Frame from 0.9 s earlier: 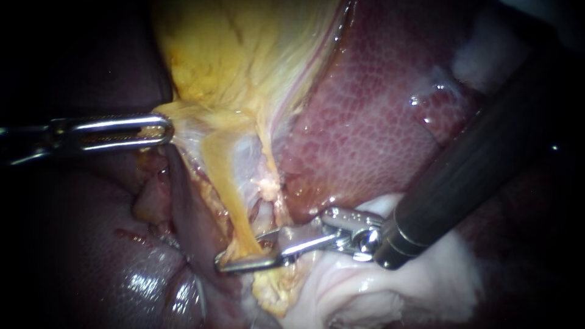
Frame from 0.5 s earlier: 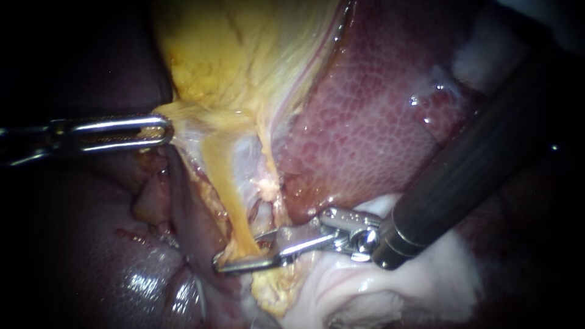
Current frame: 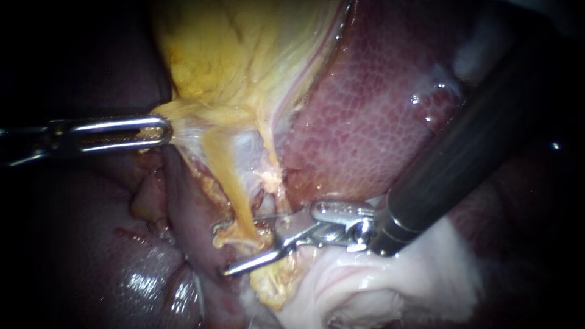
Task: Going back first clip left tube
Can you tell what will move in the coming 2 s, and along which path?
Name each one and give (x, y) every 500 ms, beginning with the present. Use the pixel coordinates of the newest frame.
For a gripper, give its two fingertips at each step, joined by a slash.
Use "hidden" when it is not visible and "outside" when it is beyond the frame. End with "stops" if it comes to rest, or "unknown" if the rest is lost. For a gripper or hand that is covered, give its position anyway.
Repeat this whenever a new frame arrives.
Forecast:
yellow gallbladder with duct: (249, 89) (250, 89) (256, 90) (264, 92) (270, 92)
left gripper: (171, 129)/(168, 134) (170, 129)/(168, 134) (187, 135)/(184, 141) (216, 145)/(213, 152) (233, 151)/(230, 158)
right gripper: (214, 228)/(223, 273) (252, 210)/(262, 259) (292, 190)/(303, 241) (333, 169)/(345, 221) (357, 156)/(370, 209)

